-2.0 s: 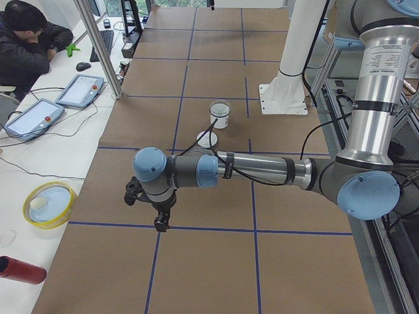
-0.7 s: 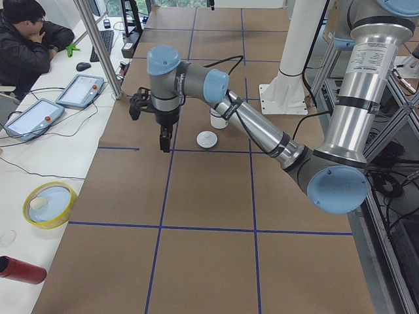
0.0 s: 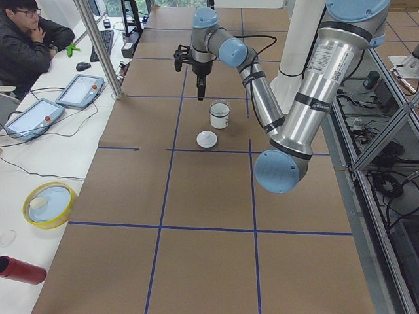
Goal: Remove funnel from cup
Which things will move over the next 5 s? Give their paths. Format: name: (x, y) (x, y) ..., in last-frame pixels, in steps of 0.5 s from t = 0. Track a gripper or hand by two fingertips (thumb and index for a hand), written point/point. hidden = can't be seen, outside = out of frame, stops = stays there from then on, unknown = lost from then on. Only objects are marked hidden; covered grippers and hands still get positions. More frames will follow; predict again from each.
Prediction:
clear glass funnel: (220, 109) (220, 109) (220, 109) (220, 109) (220, 109) (220, 107) (220, 104) (221, 101) (209, 96) (193, 90) (178, 86)
hand on the left: (38, 33)/(43, 29) (37, 31)/(41, 27) (35, 29)/(39, 24) outside outside outside outside outside outside outside (85, 68)/(90, 65)
robot's left gripper: (200, 100)/(201, 85) (214, 93)/(212, 81) (216, 100)/(216, 88) (220, 104)/(219, 94) (221, 107)/(221, 98) (220, 107)/(220, 101) (220, 105)/(220, 102) (221, 96)/(221, 95) (215, 84)/(215, 83) (198, 75)/(198, 74) (172, 77)/(172, 77)

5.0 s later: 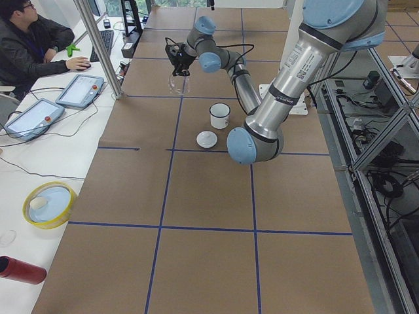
clear glass funnel: (179, 84) (170, 98) (161, 113) (161, 116) (161, 119) stops
hand on the left: (84, 68)/(90, 65) (85, 67)/(91, 64) (86, 67)/(92, 63) (86, 67)/(92, 63) (86, 67)/(92, 63) (86, 67)/(92, 63) (86, 67)/(92, 63) (86, 67)/(92, 63) (86, 67)/(92, 63) (85, 65)/(90, 61) (77, 58)/(82, 54)
hand on the right: (46, 57)/(46, 63) (47, 57)/(46, 63) (47, 57)/(46, 63) (51, 52)/(51, 58) (54, 48)/(56, 54) (58, 42)/(62, 47) (67, 11)/(70, 6) (79, 16)/(84, 12) (92, 26)/(99, 25) (96, 32)/(105, 34) (77, 30)/(85, 32)
robot's left gripper: (175, 76)/(174, 76) (153, 92)/(153, 92) (154, 104)/(154, 104) (157, 110)/(157, 109) (157, 115)/(155, 111) (162, 121)/(153, 109) (165, 116)/(158, 102) (179, 115)/(174, 100) (191, 126)/(190, 112) (209, 141)/(208, 127) (214, 141)/(213, 128)

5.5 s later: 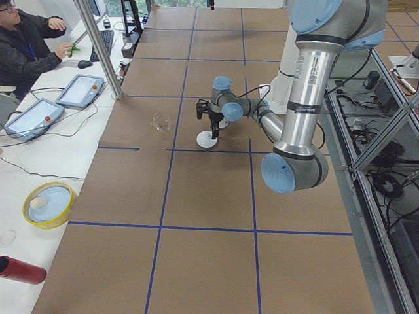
round white lid: (207, 139) (207, 139) (207, 139) (207, 139) (207, 139) (207, 139) (207, 135) (210, 123) (213, 112) (216, 103) (218, 104)
hand on the right: (56, 27)/(64, 29) (16, 58)/(14, 65) outside outside outside outside outside outside outside outside outside
robot's left gripper: (214, 139)/(213, 128) (210, 139)/(210, 129) (207, 140)/(207, 130) (206, 140)/(207, 131) (206, 140)/(207, 132) (206, 140)/(207, 133) (206, 135)/(206, 131) (196, 119)/(196, 115) (204, 104)/(203, 99) (217, 102)/(216, 98) (220, 103)/(218, 99)

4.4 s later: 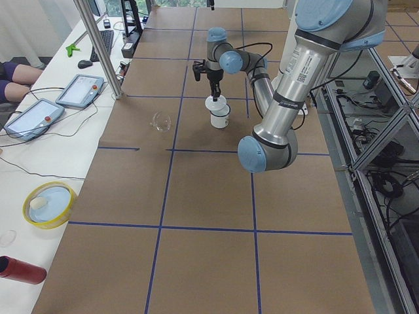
robot's left gripper: (215, 101)/(214, 97) (219, 103)/(218, 99) (219, 104)/(218, 100) (219, 105)/(218, 101) (220, 106)/(216, 96) (210, 103)/(209, 91) (181, 108)/(183, 96) (150, 146)/(157, 132) (153, 192)/(164, 173) (166, 219)/(174, 197) (166, 224)/(173, 201)

